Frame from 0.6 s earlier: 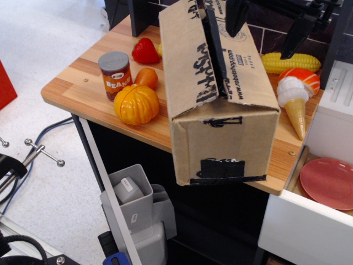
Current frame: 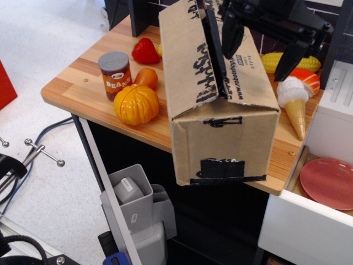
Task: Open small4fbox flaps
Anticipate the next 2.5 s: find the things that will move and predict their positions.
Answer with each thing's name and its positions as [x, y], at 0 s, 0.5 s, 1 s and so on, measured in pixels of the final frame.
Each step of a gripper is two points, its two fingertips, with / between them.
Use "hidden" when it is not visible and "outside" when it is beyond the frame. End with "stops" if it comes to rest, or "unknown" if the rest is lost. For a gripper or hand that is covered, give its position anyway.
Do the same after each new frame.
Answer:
cardboard box flap: [186, 56] [185, 55] [182, 53] [172, 51] [156, 54] [143, 65]
black robot gripper: [228, 59]/[277, 81] [223, 74]/[274, 94] [212, 76]/[260, 96] [191, 68]/[240, 87] [156, 60]/[205, 77] [132, 74]/[179, 90]

